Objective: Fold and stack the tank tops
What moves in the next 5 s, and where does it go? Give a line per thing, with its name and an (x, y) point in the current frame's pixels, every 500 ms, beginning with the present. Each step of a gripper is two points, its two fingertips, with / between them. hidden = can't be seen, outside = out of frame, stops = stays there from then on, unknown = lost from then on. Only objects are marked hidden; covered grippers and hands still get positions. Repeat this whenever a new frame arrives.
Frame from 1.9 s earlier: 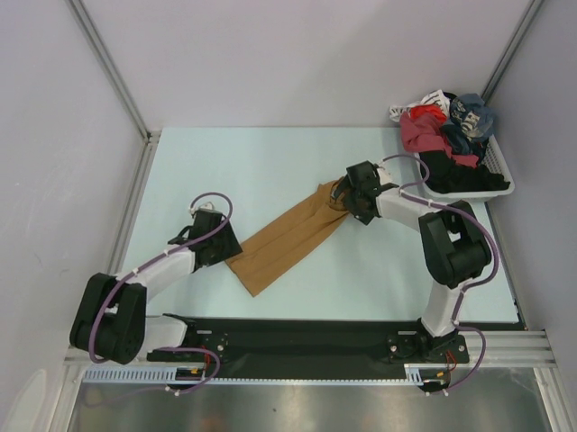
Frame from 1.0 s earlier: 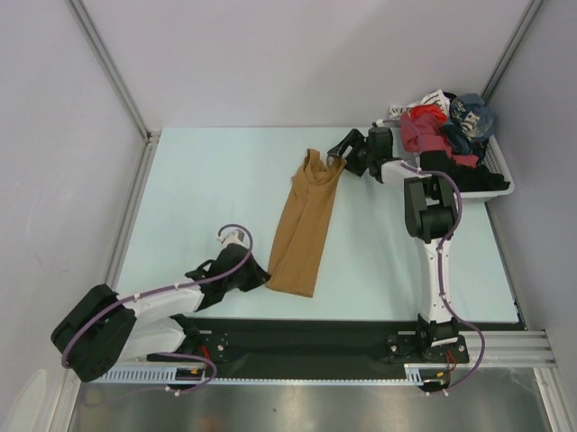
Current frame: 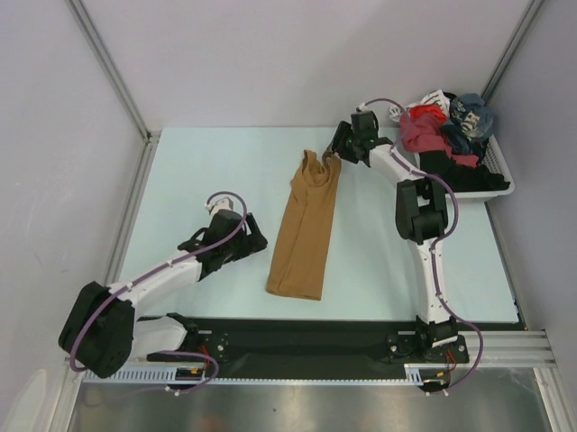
robot's left gripper: (240, 251)/(265, 241) (257, 201)/(278, 195) (256, 206)/(276, 202) (251, 207)/(273, 203) (250, 209)/(271, 205) (252, 237)/(272, 234) (258, 253)/(278, 252) (272, 265)/(272, 265) (277, 294)/(283, 294) (269, 303)/(281, 302) (271, 304)/(282, 303)
robot's right gripper: (329, 150)/(342, 156) (330, 159)/(346, 164) (302, 143)/(319, 145) (305, 162)/(317, 162) (309, 160)/(309, 160) (309, 141)/(318, 145) (311, 148)/(331, 149) (327, 194)/(339, 194) (330, 257)/(346, 257) (329, 303)/(342, 303) (323, 307)/(335, 306)

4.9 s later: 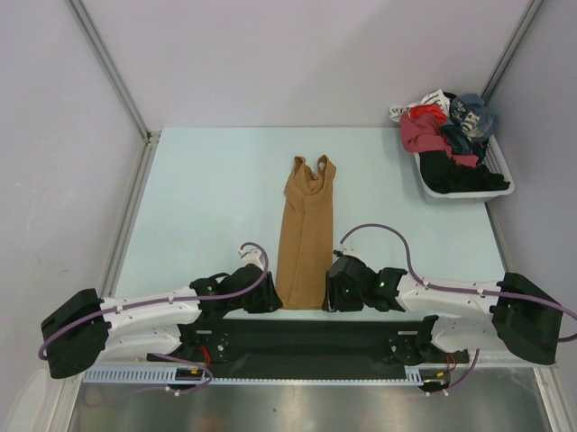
brown tank top: (307, 236) (307, 236) (307, 236) (307, 232) (309, 213) (309, 207) (309, 206) (309, 204) (309, 203) (310, 205) (310, 224)
robot's left gripper: (272, 304)/(281, 304) (269, 304)/(283, 304) (277, 303)/(283, 303) (282, 298)/(282, 298) (284, 253)/(284, 253) (286, 215)/(286, 215) (285, 204)/(285, 204) (279, 208)/(300, 205) (271, 232)/(292, 231) (285, 241)/(288, 241) (285, 267)/(285, 267)
robot's right gripper: (323, 307)/(336, 307) (319, 304)/(335, 304) (327, 304)/(336, 305) (331, 297)/(331, 297) (336, 248)/(336, 248) (334, 210)/(334, 210) (332, 195)/(332, 195) (328, 202)/(346, 205) (326, 238)/(340, 239) (331, 249)/(331, 249) (335, 269)/(335, 269)

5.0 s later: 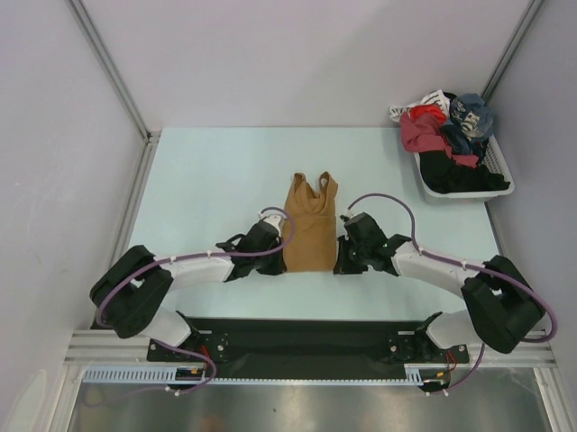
brown tank top: (310, 225) (316, 234) (316, 234) (316, 234) (316, 236) (316, 236) (318, 240) (319, 238) (319, 231) (319, 222) (319, 219)
robot's left gripper: (286, 269)/(286, 269) (280, 278)/(296, 280) (272, 279)/(291, 282) (273, 275)/(290, 278) (279, 277)/(295, 280) (290, 280)/(291, 280) (288, 293)/(288, 293) (294, 263)/(294, 263) (291, 227)/(291, 227) (293, 204)/(293, 204) (276, 197)/(301, 194)
robot's right gripper: (335, 271)/(335, 271) (333, 286)/(350, 286) (332, 285)/(344, 285) (332, 284)/(332, 284) (336, 285)/(336, 285) (336, 285)/(336, 285) (344, 289)/(344, 289) (349, 257)/(349, 257) (348, 224)/(348, 224) (345, 199)/(345, 199) (338, 194)/(353, 199)

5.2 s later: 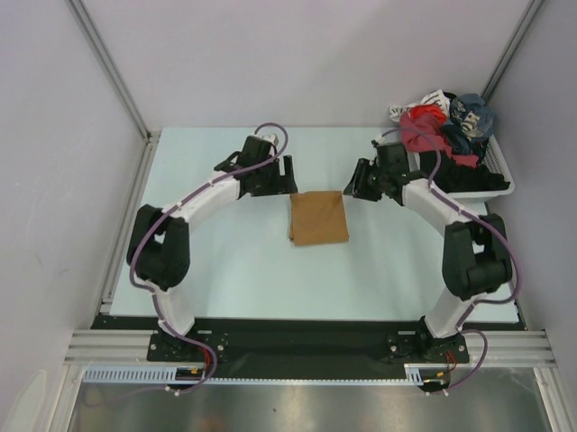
brown tank top: (318, 218) (318, 218) (318, 220) (319, 220) (319, 220) (319, 220) (319, 220) (319, 220) (266, 224) (197, 229) (197, 229)
robot's left gripper: (273, 193)/(297, 191) (315, 196)/(315, 196) (312, 198)/(312, 198) (299, 196)/(303, 195) (302, 232)/(304, 232) (279, 222)/(298, 219) (286, 223)/(295, 222) (295, 223)/(298, 223) (231, 219)/(231, 219) (178, 259)/(184, 242) (160, 254)/(171, 227)
robot's right gripper: (345, 192)/(354, 195) (319, 215)/(319, 215) (314, 230)/(314, 230) (318, 203)/(318, 203) (324, 203)/(324, 203) (331, 193)/(341, 199) (347, 205)/(359, 209) (350, 218)/(363, 223) (350, 219)/(363, 223) (347, 221)/(361, 225) (393, 163)/(419, 177)

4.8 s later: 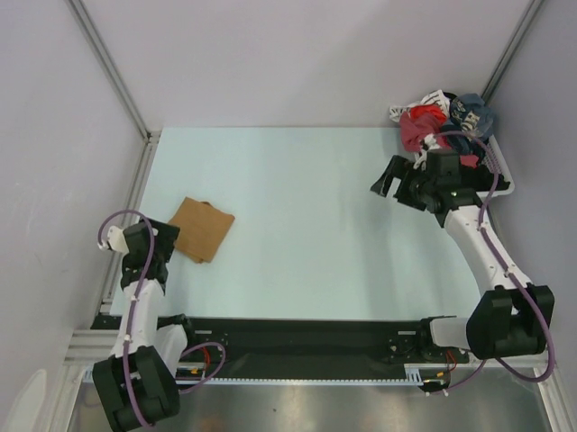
blue printed tank top: (470, 121) (470, 121) (470, 121) (470, 121) (470, 121) (470, 121) (464, 122) (409, 176) (338, 234) (341, 236) (343, 240)
robot's left gripper: (162, 255)/(172, 228) (174, 235)/(190, 211) (212, 221)/(236, 206) (231, 220)/(258, 210) (239, 221)/(267, 214) (244, 222)/(273, 218) (253, 224)/(282, 223) (227, 218)/(259, 214) (227, 217)/(259, 215) (267, 240)/(293, 247) (270, 249)/(297, 256)
robot's right gripper: (373, 188)/(398, 197) (414, 134)/(434, 152) (405, 128)/(428, 143) (431, 156)/(455, 171) (441, 144)/(463, 160) (445, 123)/(456, 133) (462, 81)/(462, 81) (382, 98)/(382, 98) (359, 110)/(359, 110) (368, 117)/(368, 117) (357, 171)/(381, 173)

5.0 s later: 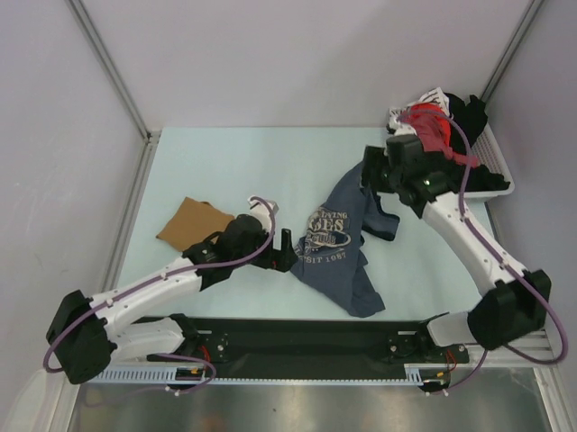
brown tank top: (197, 229) (197, 229) (197, 229) (197, 229) (197, 229) (197, 229) (197, 229) (184, 229) (168, 229) stops
blue printed tank top: (343, 240) (343, 240) (334, 237) (317, 210) (325, 203) (325, 203) (325, 203) (319, 207) (312, 212) (351, 228) (355, 229)
robot's left gripper: (270, 250)/(297, 258) (286, 265)/(313, 274) (297, 259)/(297, 259) (262, 191)/(262, 191) (244, 196)/(274, 198) (237, 212)/(266, 207) (242, 226)/(268, 219) (225, 233)/(246, 221) (202, 231)/(223, 216) (252, 229)/(278, 226) (267, 237)/(287, 236)
robot's right gripper: (360, 177)/(384, 180) (379, 217)/(406, 224) (390, 227)/(390, 227) (407, 195)/(407, 195) (391, 200)/(408, 207) (324, 226)/(339, 223) (309, 223)/(322, 218) (326, 225)/(326, 225) (348, 227)/(348, 227) (375, 207)/(375, 207) (376, 211)/(376, 211)

